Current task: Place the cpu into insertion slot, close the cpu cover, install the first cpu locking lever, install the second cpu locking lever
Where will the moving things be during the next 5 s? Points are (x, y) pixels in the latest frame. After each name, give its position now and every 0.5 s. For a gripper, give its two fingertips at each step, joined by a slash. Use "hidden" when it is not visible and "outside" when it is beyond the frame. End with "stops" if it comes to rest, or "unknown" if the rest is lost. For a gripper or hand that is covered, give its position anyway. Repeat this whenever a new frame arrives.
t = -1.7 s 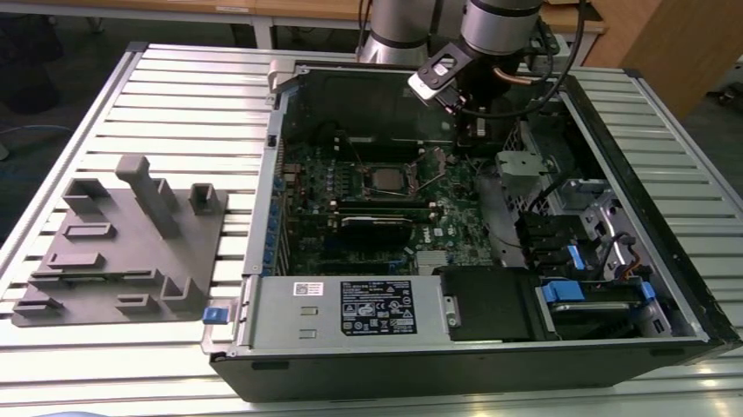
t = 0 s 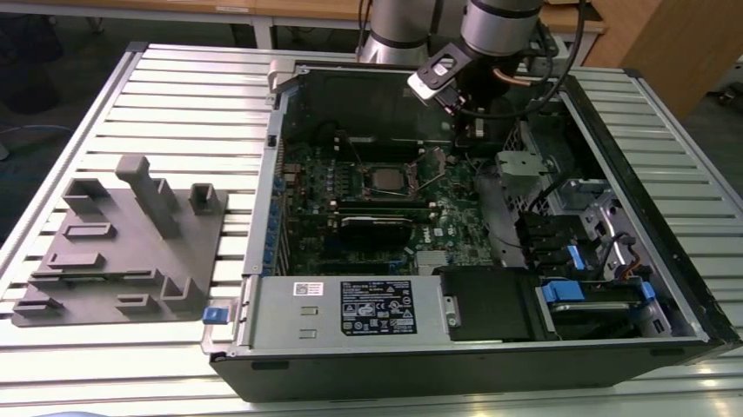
gripper: (456, 162)/(456, 161) (457, 164)/(456, 164) (457, 167)/(456, 167) (457, 167)/(456, 167) (456, 168)/(456, 168) (456, 170)/(456, 169) (455, 171)/(455, 171) (452, 171)/(452, 171) (444, 171)/(444, 171) (435, 171)/(435, 171) (427, 171)/(427, 171)

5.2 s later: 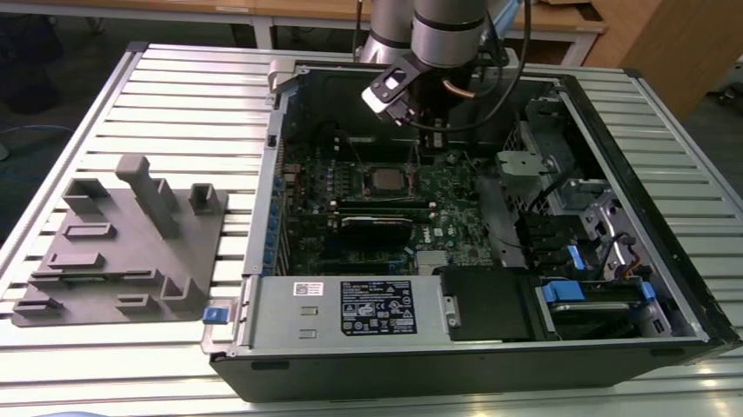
metal CPU socket cover: (412, 163) (399, 170) (389, 177) stops
gripper: (425, 171)/(425, 171) (419, 171)/(419, 171) (417, 171)/(417, 171) (417, 171)/(417, 171) (417, 171)/(417, 171) (416, 171)/(416, 171) (411, 172)/(411, 172) (403, 172)/(403, 172) (398, 173)/(398, 172) stops

